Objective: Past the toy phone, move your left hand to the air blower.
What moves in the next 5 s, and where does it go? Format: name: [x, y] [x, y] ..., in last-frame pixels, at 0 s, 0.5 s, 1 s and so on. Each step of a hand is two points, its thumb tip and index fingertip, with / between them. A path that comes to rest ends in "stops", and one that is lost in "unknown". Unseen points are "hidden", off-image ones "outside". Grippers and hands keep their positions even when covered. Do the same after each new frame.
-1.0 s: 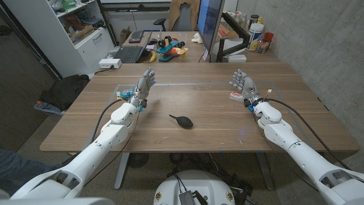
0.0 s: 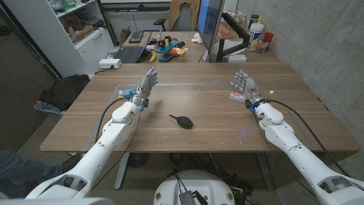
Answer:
left robot hand: [153, 68]/[156, 72] [154, 68]/[156, 72] [154, 68]/[156, 72] [154, 69]/[156, 71] [154, 70]/[156, 71] [155, 72]/[157, 72] [157, 73]/[159, 72] [159, 74]/[161, 72] [162, 76]/[163, 71] [165, 77]/[165, 71] [168, 80]/[167, 72]

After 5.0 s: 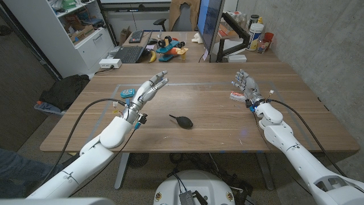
left robot hand: [168, 80]/[167, 72] [172, 83]/[169, 74] [176, 87]/[172, 75] [182, 91]/[178, 79] [185, 95]/[181, 81] [186, 99]/[182, 84] [186, 103]/[183, 87] [188, 106]/[185, 91] [191, 109]/[188, 95] [192, 112]/[190, 98] [191, 115]/[190, 101]

